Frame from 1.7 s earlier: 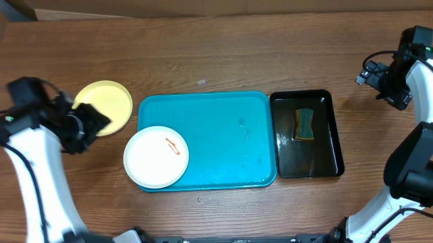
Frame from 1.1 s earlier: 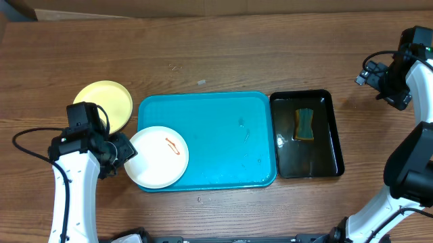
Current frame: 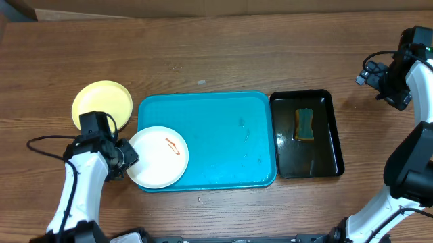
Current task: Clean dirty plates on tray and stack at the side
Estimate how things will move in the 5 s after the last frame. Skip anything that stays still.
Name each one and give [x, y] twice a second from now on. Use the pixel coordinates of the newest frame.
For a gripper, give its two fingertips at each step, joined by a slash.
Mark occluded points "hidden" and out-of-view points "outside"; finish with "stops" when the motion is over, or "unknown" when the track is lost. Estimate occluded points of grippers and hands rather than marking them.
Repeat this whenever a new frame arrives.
white plate: [156, 157] [175, 148] [198, 136] [232, 121] [231, 131] stops
robot's left gripper: [123, 167]/[132, 159] [134, 166]/[134, 165] [170, 147]/[170, 147] [203, 125]/[203, 125] [195, 130]/[207, 129] [200, 120]/[203, 120] [196, 120]/[206, 120] [197, 131]/[201, 131] stops
robot's right gripper: [360, 84]/[389, 102] [360, 84]/[389, 102] [360, 85]/[389, 102] [360, 84]/[389, 102] [360, 85]/[389, 102] [360, 84]/[389, 102] [360, 84]/[389, 102] [360, 84]/[389, 102] [351, 91]/[375, 107] [336, 94]/[359, 105] [300, 118]/[324, 122]

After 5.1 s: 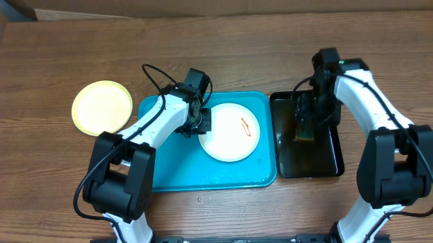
robot's right gripper: [299, 122]/[320, 125] [296, 132]/[318, 136] [297, 119]/[326, 124] [296, 119]/[324, 124] [296, 134]/[311, 137] [293, 136]/[317, 140] [299, 131]/[309, 133] [302, 125]/[303, 125] [296, 130]/[314, 133] [297, 131]/[313, 133] [299, 130]/[310, 132]

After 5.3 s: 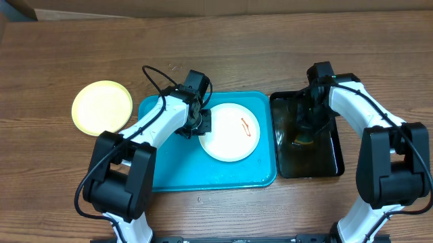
green and yellow sponge: [304, 130] [306, 118] [307, 122] [307, 124] [269, 118] [253, 121] [251, 124] [248, 123] [245, 116] [309, 103] [311, 122]
robot's right gripper: [304, 131]/[305, 131] [305, 118]/[305, 118] [307, 121]/[307, 121] [306, 123]/[306, 123] [261, 107]/[261, 107] [255, 118]/[255, 118] [253, 123]/[253, 123] [235, 130]/[235, 130] [244, 117]/[244, 117] [307, 102]/[307, 102] [310, 120]/[311, 120]

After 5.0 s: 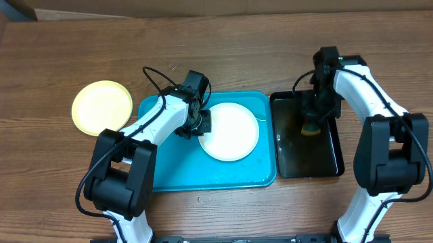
robot's right gripper: [310, 120]/[311, 120] [302, 118]/[322, 121] [307, 119]/[312, 120] [304, 124]/[311, 125] [308, 133]/[310, 133] [302, 122]/[315, 125] [305, 118]/[309, 119] [300, 126]/[316, 129] [306, 131]/[312, 132] [305, 134]/[314, 135] [293, 121]/[322, 127]

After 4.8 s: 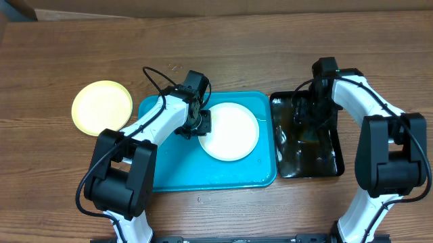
white plate: [229, 132] [229, 132] [227, 125] [236, 108] [266, 104] [298, 90] [312, 73] [309, 81] [273, 92] [191, 77] [92, 86]
robot's left gripper: [197, 132]/[203, 132] [199, 133]/[200, 133] [198, 120]/[198, 120] [201, 107]/[201, 107] [244, 93]/[244, 93] [268, 84]/[268, 84] [306, 63]/[306, 64] [299, 66]/[299, 66] [271, 87]/[271, 87] [162, 76]/[162, 76] [59, 107]/[59, 107]
robot's right gripper: [297, 124]/[319, 128] [293, 120]/[322, 125] [291, 116]/[321, 122] [320, 68]/[351, 79] [377, 73]/[408, 92] stops

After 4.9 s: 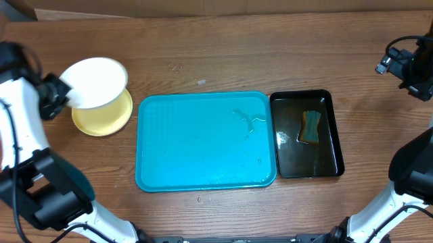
white plate: [93, 83] [88, 97] [101, 107] stops
robot's left gripper: [69, 102]/[69, 101] [63, 116]/[63, 116] [66, 130]/[83, 107] [115, 101]/[138, 84] [144, 96]/[169, 85] stops
robot's right gripper: [378, 74]/[409, 92] [378, 74]/[409, 92] [378, 74]/[409, 92] [378, 74]/[409, 92] [378, 74]/[409, 92] [375, 73]/[407, 91] [361, 49]/[407, 60] [417, 166]/outside [399, 177]/outside [335, 141]/[381, 125] [316, 137]/[354, 125]

